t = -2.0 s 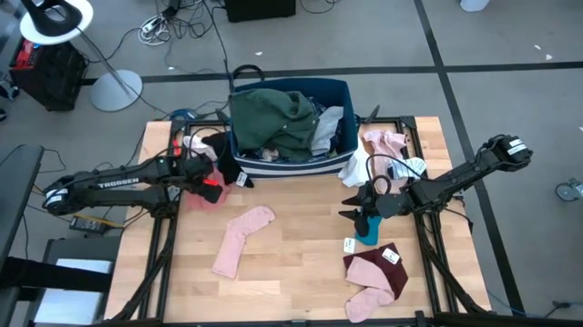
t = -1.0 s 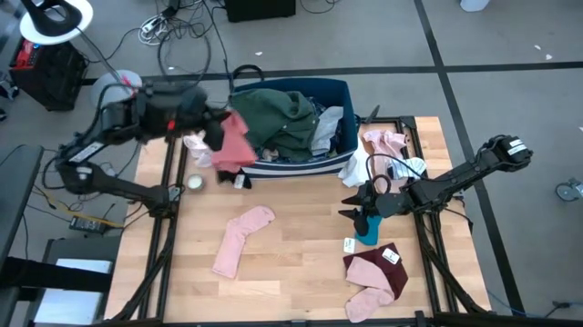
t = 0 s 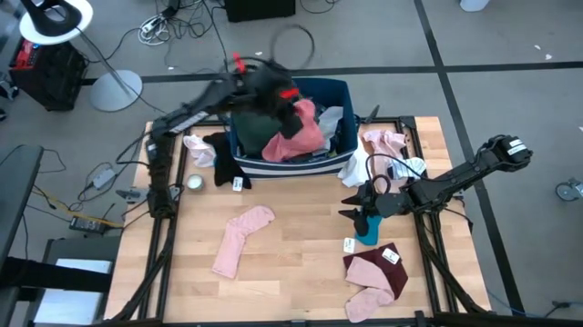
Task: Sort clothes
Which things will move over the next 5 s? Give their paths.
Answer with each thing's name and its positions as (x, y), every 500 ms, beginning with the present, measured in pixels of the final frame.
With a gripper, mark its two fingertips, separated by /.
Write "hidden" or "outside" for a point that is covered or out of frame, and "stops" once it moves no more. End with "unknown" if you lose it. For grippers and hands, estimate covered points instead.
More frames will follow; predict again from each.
black garment with tag: (227, 162) (227, 162) (227, 162) (227, 162) (227, 162) (227, 162) (227, 162) (227, 162) (227, 161) (224, 158) (242, 145)
robot's left gripper: (296, 110)/(296, 110) (301, 144)/(304, 148) (305, 139)/(309, 145) (294, 122)/(297, 130) (237, 122)/(243, 128) (213, 143)/(219, 147) (219, 157)/(225, 160) (217, 165)/(223, 167) (227, 172)/(228, 172) (220, 143)/(220, 143) (228, 101)/(228, 101)

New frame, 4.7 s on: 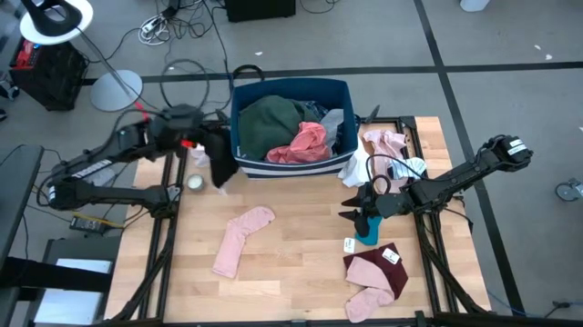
black garment with tag: (221, 156) (256, 138) (291, 120) (301, 142) stops
robot's left gripper: (218, 126)/(218, 126) (244, 89)/(244, 89) (288, 88)/(288, 88) (305, 122)/(306, 123) (306, 137)/(309, 142) (291, 126)/(294, 131) (253, 111)/(257, 117) (217, 127)/(223, 131) (202, 143)/(208, 144) (202, 150)/(208, 151) (204, 155)/(210, 156)

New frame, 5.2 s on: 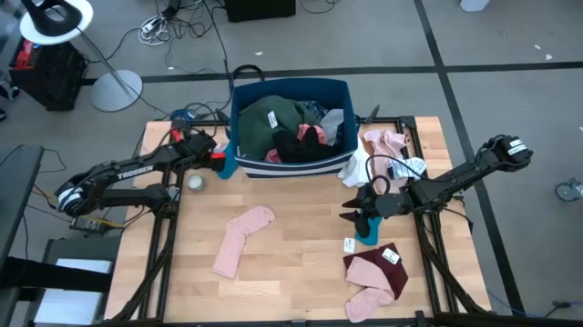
pale pinkish-white garment: (205, 151) (208, 150) (210, 146) (211, 135) (229, 114) (290, 122) (292, 142) stops
teal sock: (368, 223) (368, 223) (368, 223) (368, 223) (368, 223) (368, 223) (368, 223) (368, 223) (368, 223) (368, 222) (374, 204)
robot's left gripper: (204, 156)/(209, 158) (209, 158)/(209, 158) (208, 135)/(208, 135) (210, 103)/(210, 103) (246, 76)/(246, 76) (290, 83)/(290, 83) (286, 120)/(286, 120) (288, 136)/(290, 140) (283, 133)/(286, 139) (273, 141)/(276, 148) (246, 180)/(248, 187)
robot's right gripper: (339, 215)/(342, 206) (339, 215)/(342, 206) (339, 215)/(342, 206) (339, 215)/(342, 206) (339, 215)/(342, 206) (345, 214)/(349, 206) (359, 214)/(365, 207) (368, 211)/(376, 205) (371, 212)/(379, 206) (374, 208)/(379, 204) (378, 198)/(378, 197)

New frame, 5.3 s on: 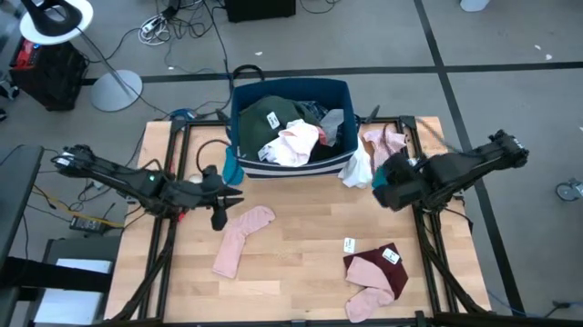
teal sock: (382, 181) (354, 141) (344, 133) (338, 133) stops
white garment: (356, 166) (356, 166) (356, 166) (356, 166) (356, 166) (356, 166) (355, 166) (358, 163) (373, 149) (362, 120) (324, 100)
robot's left gripper: (242, 192)/(244, 198) (245, 200)/(247, 205) (247, 205)/(248, 211) stops
robot's right gripper: (386, 175)/(386, 175) (371, 131)/(371, 131) (333, 116)/(335, 114) (325, 121)/(334, 111) (370, 146)/(381, 135) (367, 176)/(377, 168) (356, 180)/(366, 174) (364, 179)/(364, 179) (380, 136)/(380, 136) (359, 90)/(359, 90) (332, 59)/(332, 59)

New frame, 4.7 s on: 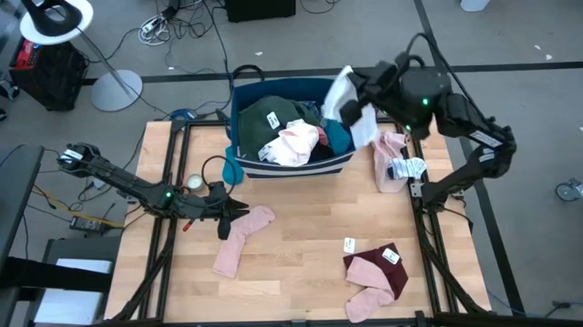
white garment: (350, 106) (315, 102) (314, 116) stops
robot's right gripper: (348, 70)/(348, 70) (330, 77)/(330, 77) (319, 115)/(320, 114) (309, 128)/(315, 124) (315, 117)/(322, 111) (367, 114)/(375, 107) (388, 146)/(397, 142) (401, 167)/(410, 165) (397, 165)/(404, 165) (399, 166)/(403, 166) (394, 172)/(394, 172)

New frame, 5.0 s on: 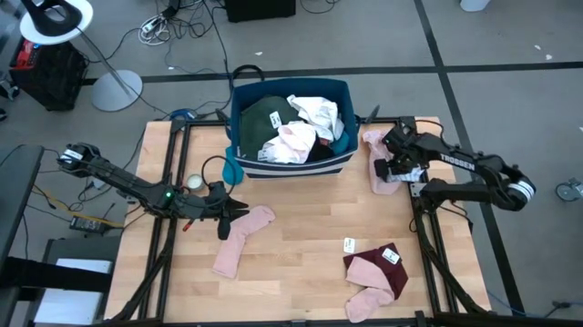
blue-and-white striped sock: (403, 172) (397, 171) (397, 171) (391, 165) (384, 158) (378, 152) (374, 148) (373, 147) (372, 146) (368, 152) (367, 174)
light pink garment: (383, 161) (379, 160) (379, 160) (375, 158) (371, 156) (368, 155) stops
robot's right gripper: (394, 172)/(394, 172) (386, 167)/(388, 167) (387, 164)/(392, 164) (384, 171)/(385, 171) (387, 146)/(387, 146) (382, 141)/(383, 140) (380, 140)/(381, 140) (378, 139)/(380, 138) (378, 141)/(378, 141) (374, 142)/(375, 141) (372, 147)/(372, 147)

